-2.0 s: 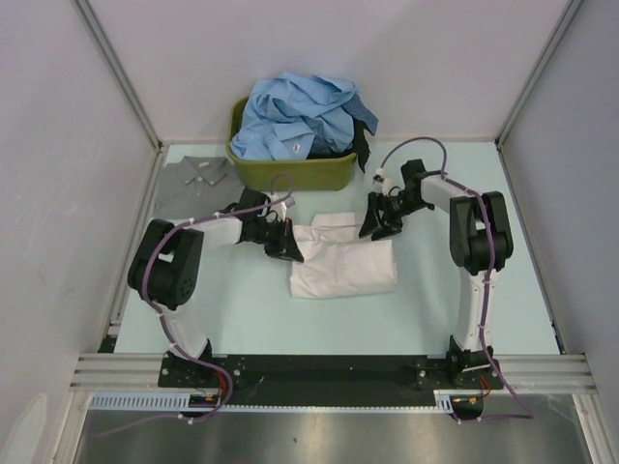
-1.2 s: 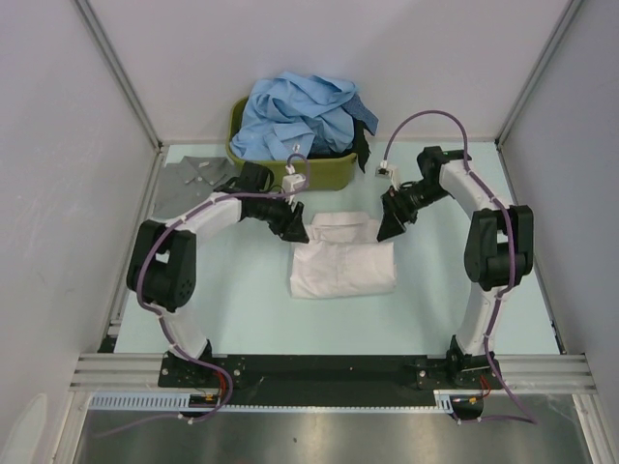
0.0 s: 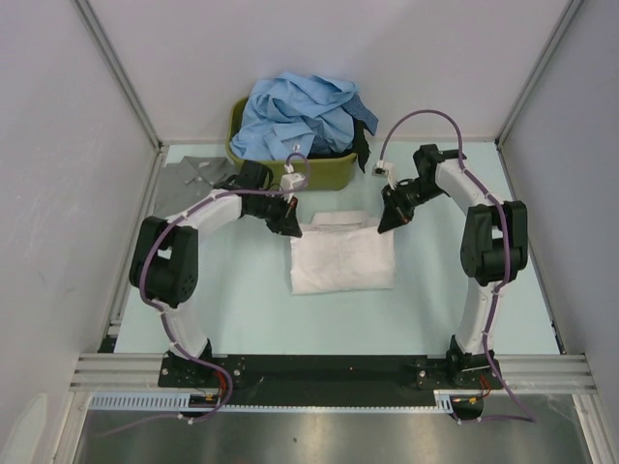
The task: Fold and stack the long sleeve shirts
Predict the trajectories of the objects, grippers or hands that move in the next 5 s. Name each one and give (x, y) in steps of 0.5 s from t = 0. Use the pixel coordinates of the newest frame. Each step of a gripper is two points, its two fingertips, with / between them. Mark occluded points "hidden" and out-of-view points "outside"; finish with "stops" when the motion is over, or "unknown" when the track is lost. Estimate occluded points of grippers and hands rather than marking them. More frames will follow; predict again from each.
white long sleeve shirt: (342, 254) (341, 243) (340, 232) (340, 231) (340, 230) (339, 230) (338, 230) (338, 230) (336, 231) stops
robot's left gripper: (301, 234)/(301, 234) (302, 214)/(302, 214) (300, 206)/(300, 206) (297, 206)/(297, 206) (281, 206)/(292, 209) (280, 239)/(287, 237) (288, 229)/(290, 229) (289, 236)/(295, 233) (272, 242)/(281, 239) (270, 248)/(278, 247) (291, 250)/(299, 251)
robot's right gripper: (379, 231)/(379, 231) (378, 212)/(378, 212) (371, 200)/(371, 200) (363, 201)/(367, 201) (397, 203)/(409, 208) (383, 228)/(391, 237) (367, 246)/(375, 253) (398, 232)/(408, 234) (377, 244)/(383, 235) (372, 257)/(372, 256) (376, 256)/(381, 258)

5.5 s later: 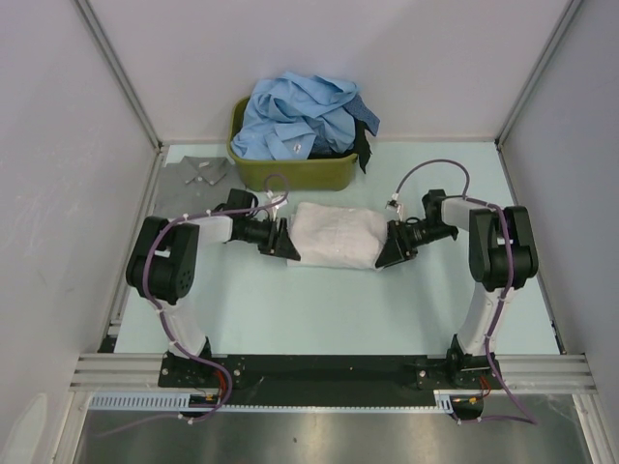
white long sleeve shirt: (337, 236) (335, 242) (335, 247) stops
robot's left gripper: (294, 257)/(300, 258) (292, 272)/(292, 272) (277, 256)/(285, 258) (287, 225)/(297, 225) (292, 228)/(292, 228) (281, 228)/(287, 228) (318, 216)/(331, 219) (301, 232)/(313, 225) (310, 276)/(322, 269) (300, 269)/(311, 265) (305, 254)/(318, 247)
robot's right gripper: (376, 265)/(382, 265) (380, 269)/(380, 269) (384, 248)/(394, 252) (379, 222)/(388, 223) (373, 218)/(373, 218) (368, 211)/(376, 211) (344, 206)/(352, 212) (351, 207)/(359, 219) (346, 255)/(354, 267) (363, 242)/(371, 248) (338, 238)/(345, 242)

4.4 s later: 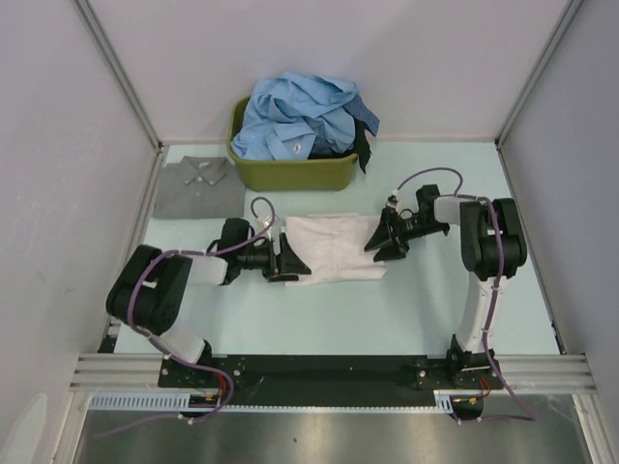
white long sleeve shirt: (334, 248) (334, 248) (331, 250) (330, 250) (332, 249) (333, 248) (333, 248) (333, 249) (333, 249) (332, 251) (336, 274)
robot's left gripper: (299, 277)/(310, 271) (307, 254)/(319, 247) (268, 233)/(284, 230) (216, 245)/(238, 236) (214, 244)/(236, 237) (242, 243)/(263, 243) (239, 239)/(261, 240) (220, 238)/(242, 234) (211, 243)/(234, 239) (209, 244)/(233, 241) (252, 258)/(271, 263)
robot's right gripper: (365, 249)/(373, 258) (337, 242)/(344, 247) (323, 237)/(332, 232) (288, 282)/(291, 273) (356, 228)/(366, 222) (357, 238)/(363, 235) (364, 245)/(371, 240) (299, 291)/(303, 272) (288, 295)/(291, 280) (291, 284)/(291, 284) (372, 346)/(362, 324)

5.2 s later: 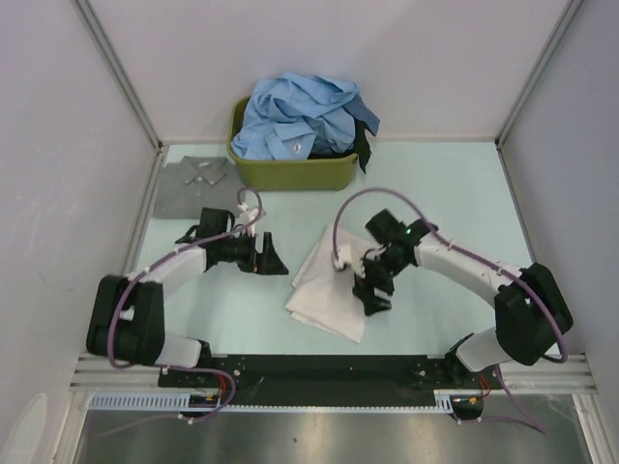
white long sleeve shirt: (338, 284) (338, 284) (329, 275) (299, 242) (293, 235) (325, 272) (329, 273) (337, 267) (352, 264) (345, 289) (337, 282)
robot's left gripper: (271, 268)/(287, 271) (307, 259)/(318, 258) (315, 265)/(315, 265) (277, 207)/(277, 207) (328, 256)/(328, 256) (370, 265)/(382, 277) (294, 223)/(307, 228) (276, 235)/(289, 239) (281, 252)/(290, 258) (274, 264)/(283, 268) (271, 280)/(274, 295)
robot's right gripper: (366, 315)/(364, 293) (356, 272)/(364, 269) (356, 270)/(366, 269) (382, 248)/(394, 250) (397, 246)/(408, 255) (398, 266)/(409, 287) (358, 267)/(371, 287) (373, 271)/(373, 271) (382, 250)/(382, 250) (356, 270)/(356, 270) (336, 252)/(336, 251)

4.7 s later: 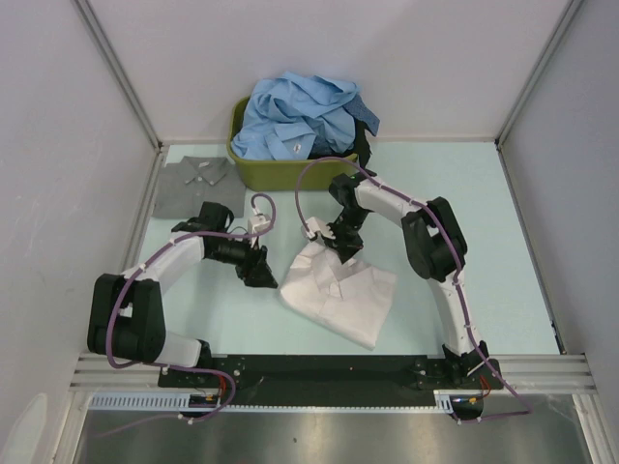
white long sleeve shirt: (339, 293) (337, 274) (341, 270) (341, 274) (341, 275) (336, 277) stops
robot's left gripper: (271, 272)/(278, 284) (271, 277)/(275, 292) (277, 281)/(281, 296) (280, 277)/(284, 292) (292, 271)/(294, 281) (289, 288)/(289, 288) (278, 297)/(279, 299) (260, 248)/(271, 267) (290, 229)/(301, 243) (301, 279)/(310, 273) (302, 282)/(305, 286)
robot's right gripper: (343, 262)/(343, 262) (335, 246)/(326, 234) (362, 214)/(367, 200) (353, 244)/(359, 236) (393, 261)/(404, 266) (383, 281)/(390, 288) (380, 284)/(380, 284) (383, 260)/(397, 263) (348, 230)/(361, 227) (346, 269)/(358, 279) (339, 281)/(348, 282)

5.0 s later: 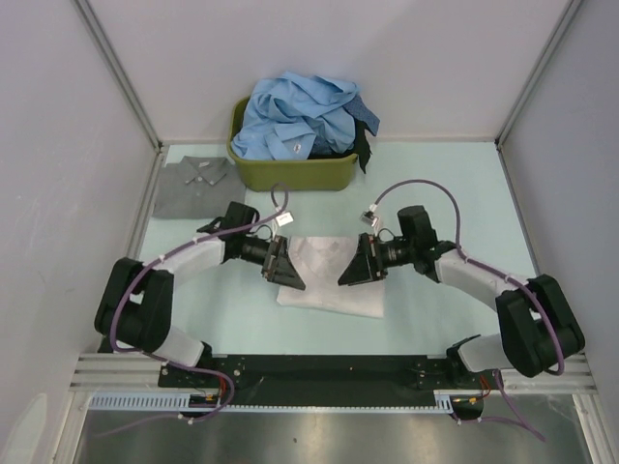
white long sleeve shirt: (332, 276) (332, 277) (332, 277) (332, 277) (332, 276) (334, 276) (334, 276) (335, 277) (333, 277) (298, 265) (247, 237)
robot's left gripper: (302, 282)/(305, 286) (289, 303)/(296, 297) (319, 251)/(329, 250) (287, 236)/(301, 232) (241, 266)/(259, 250) (234, 269)/(254, 254) (259, 281)/(274, 267) (284, 275)/(295, 260) (301, 276)/(308, 265) (286, 267)/(286, 267) (222, 234)/(222, 234)
robot's right gripper: (339, 281)/(348, 282) (349, 294)/(361, 303) (343, 254)/(352, 265) (357, 243)/(368, 246) (293, 294)/(296, 282) (276, 307)/(278, 298) (277, 284)/(277, 284) (280, 285)/(280, 285) (278, 285)/(278, 285) (270, 280)/(282, 253) (301, 247)/(318, 223)

